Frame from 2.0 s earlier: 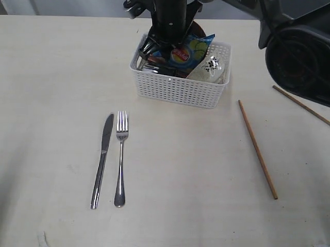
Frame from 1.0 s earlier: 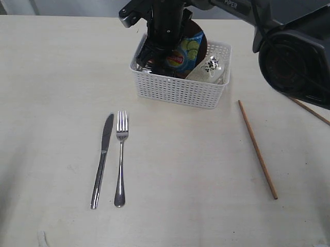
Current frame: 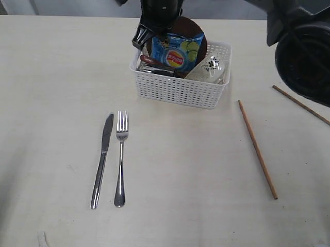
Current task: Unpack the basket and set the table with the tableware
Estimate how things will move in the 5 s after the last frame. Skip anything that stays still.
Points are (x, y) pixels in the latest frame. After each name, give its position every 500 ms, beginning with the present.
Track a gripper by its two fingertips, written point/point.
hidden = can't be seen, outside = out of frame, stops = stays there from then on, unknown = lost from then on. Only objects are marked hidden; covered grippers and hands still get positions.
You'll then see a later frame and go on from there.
blue chip bag: (177, 53) (176, 45) (202, 21) (257, 31) (278, 74) (280, 73) (280, 73) (280, 73) (280, 73) hidden (280, 73)
white plastic basket: (180, 72) (181, 71) (181, 69) (181, 69) (181, 69) (181, 69) (181, 69) (181, 70) (182, 69) (187, 67) (187, 67)
steel cup: (158, 74) (158, 73) (158, 71) (158, 71) (158, 71) (158, 71) (158, 71) (158, 71) (158, 71) (162, 68) (162, 68)
robot's right gripper: (160, 40)/(167, 31) (173, 49)/(178, 40) outside (282, 21)/(283, 20) (269, 57)/(294, 54) (183, 22)/(206, 16) (151, 57)/(171, 46) (151, 63)/(170, 50) (155, 61)/(162, 55) (174, 52)/(174, 52) (181, 22)/(195, 11)

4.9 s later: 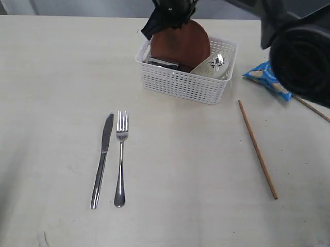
white plastic basket: (187, 67) (187, 67) (187, 67) (187, 67) (187, 67) (185, 66) (181, 64) (181, 64) (181, 64) (181, 64) (182, 61)
brown round plate: (180, 46) (180, 45) (180, 45) (180, 45) (180, 45) (182, 43) (185, 41) (199, 4) (190, 1) (169, 70) (168, 115)
steel cup: (162, 68) (162, 68) (162, 68) (162, 68) (162, 68) (161, 66) (158, 63) (158, 64) (158, 64) hidden (159, 61)
white ceramic bowl: (210, 68) (210, 68) (210, 68) (210, 68) (210, 68) (207, 68) (203, 68) (203, 69) (203, 69) (203, 69) (205, 65)
robot's right gripper: (179, 27)/(184, 23) (198, 27)/(217, 22) (212, 47)/(226, 33) (201, 58)/(212, 41) (183, 30)/(197, 23) (186, 33)/(197, 26) (200, 21)/(202, 20) outside outside (203, 73)/(207, 74) (195, 114)/(199, 116)

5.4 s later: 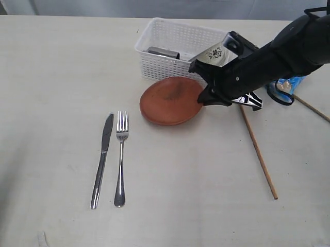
white plastic basket: (184, 54) (188, 45) (188, 45) (188, 45) (188, 45) (188, 45) (182, 45) (183, 46) (193, 47) stops
brown round plate: (172, 101) (169, 93) (169, 93) (169, 93) (169, 93) (169, 93) (169, 93) (168, 95) stops
steel cup: (163, 56) (169, 43) (169, 43) (169, 43) (169, 43) (167, 44) (160, 43) (161, 42) (170, 39) (172, 33) (168, 26)
white ceramic bowl: (209, 58) (212, 46) (212, 46) (212, 46) (212, 46) (208, 45) (201, 45) (203, 44) (213, 41) (214, 42) (208, 46)
dark wooden spoon: hidden (192, 44) (192, 44) (192, 44) (192, 44) (190, 41) (183, 38) hidden (202, 25) (198, 32) (192, 44)
robot's right gripper: (200, 99)/(203, 101) (192, 86)/(202, 93) outside/(184, 14) (162, 22)/(178, 33) (171, 35)/(188, 44) (167, 34)/(183, 43) (156, 31)/(170, 41) (160, 33)/(162, 35) (171, 22)/(172, 22) (168, 22)/(169, 22) (167, 13)/(168, 14)

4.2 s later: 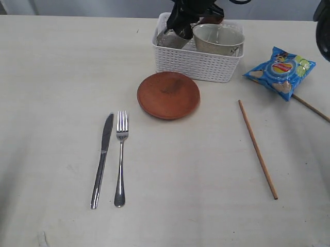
steel cup: (175, 37) (170, 30) (166, 24) (147, 30) (120, 61) (120, 77) stops
white ceramic bowl: (218, 40) (212, 44) (206, 47) (209, 49) (209, 49) (209, 49) (209, 49) (209, 49) (210, 49) (213, 49) (215, 50)
dark wooden spoon: (202, 25) (196, 37) (190, 49) (190, 49) (190, 49) (190, 49) (190, 49) (190, 49) (190, 49) (193, 50) (196, 50)
robot's right gripper: (168, 26)/(169, 26) (167, 13)/(169, 13) (161, 11)/(162, 11) (135, 15)/(136, 15) (108, 63)/(109, 62) (105, 81)/(120, 67) outside (216, 37)/(235, 34) (209, 49)/(227, 46) (215, 48)/(232, 40) (213, 61)/(219, 58)

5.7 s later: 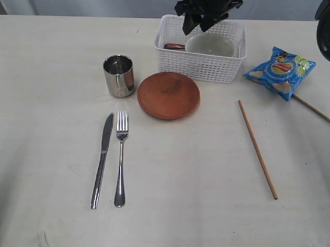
white ceramic bowl: (210, 49) (210, 49) (211, 49) (214, 48) (214, 48) (212, 49) (203, 49) (200, 43) (205, 42) (210, 44) (188, 133)
robot's right gripper: (185, 33)/(202, 30) (210, 48)/(230, 44) (209, 42)/(227, 37) (210, 47)/(228, 41) (214, 48)/(232, 42) (216, 47)/(234, 40) (211, 53)/(223, 50) (214, 43)/(216, 43) outside (231, 37)/(233, 37) (211, 142)/(213, 142)

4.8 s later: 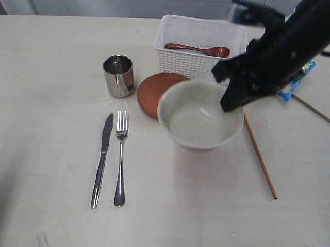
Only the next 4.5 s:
blue chip bag: (280, 73) hidden (280, 73) (280, 73) (280, 73) (283, 71) (260, 74) (198, 83) (168, 70) (164, 90)
white ceramic bowl: (201, 115) (175, 153) (177, 164) stops
robot's right gripper: (224, 103)/(226, 103) (197, 141)/(199, 140) (195, 154)/(203, 152) (212, 110)/(237, 106) (299, 68)/(323, 82) (289, 77)/(296, 81) (294, 64)/(294, 64) (203, 77)/(203, 77) (176, 69)/(179, 69) (156, 42)/(178, 44)

